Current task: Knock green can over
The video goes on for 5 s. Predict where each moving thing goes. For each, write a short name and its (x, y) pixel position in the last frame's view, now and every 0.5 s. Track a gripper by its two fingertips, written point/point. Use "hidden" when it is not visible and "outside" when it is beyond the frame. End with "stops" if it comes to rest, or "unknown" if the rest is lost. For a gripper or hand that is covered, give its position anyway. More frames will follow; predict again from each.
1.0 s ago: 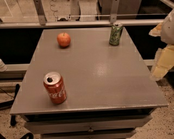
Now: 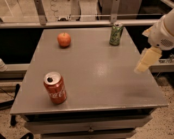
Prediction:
green can: (116, 34) (116, 34) (116, 34) (116, 34) (116, 34) (114, 34) (110, 35) (98, 43) (92, 46) stops
robot gripper with yellow fingers: (137, 71)/(143, 34) (129, 63)/(139, 34) (121, 56)/(135, 35) (114, 49)/(129, 34) (111, 45)/(121, 30) (109, 47)/(118, 30) (108, 48)/(114, 30) (113, 47)/(114, 26) (116, 48)/(112, 23) (118, 49)/(114, 23) (122, 49)/(118, 23)

